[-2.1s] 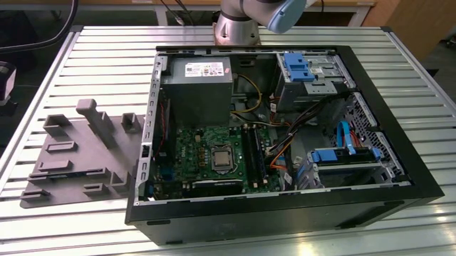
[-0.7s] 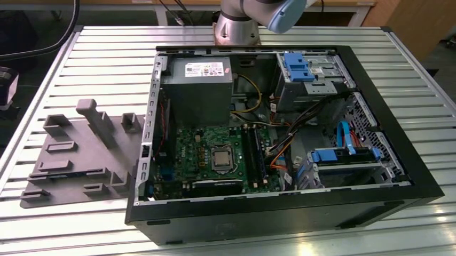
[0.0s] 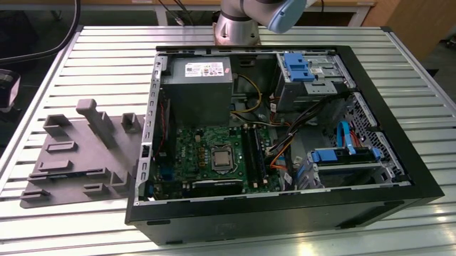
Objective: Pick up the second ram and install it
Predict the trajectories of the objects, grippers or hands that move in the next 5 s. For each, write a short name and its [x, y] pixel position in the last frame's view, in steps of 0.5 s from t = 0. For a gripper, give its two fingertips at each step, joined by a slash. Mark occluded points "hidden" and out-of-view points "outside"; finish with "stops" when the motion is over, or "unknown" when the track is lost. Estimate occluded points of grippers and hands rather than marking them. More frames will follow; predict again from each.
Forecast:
gripper: [15, 122]/[15, 122] [17, 124]/[17, 124] [18, 125]/[18, 125] [19, 126]/[19, 126] [20, 127]/[20, 127] [21, 128]/[21, 128] [22, 130]/[21, 130] [23, 131]/[22, 131] [23, 132]/[23, 132] stops

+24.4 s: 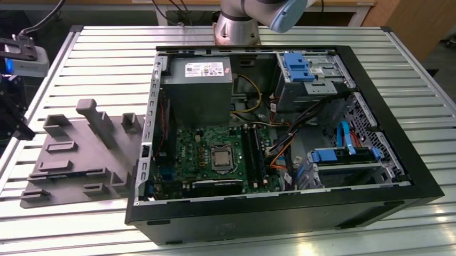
gripper: [29, 141]/[29, 141] [30, 141]/[29, 141] [30, 141]/[30, 142] [32, 142]/[32, 142] [34, 142]/[33, 142] [35, 142]/[35, 142] [35, 142]/[35, 142] stops

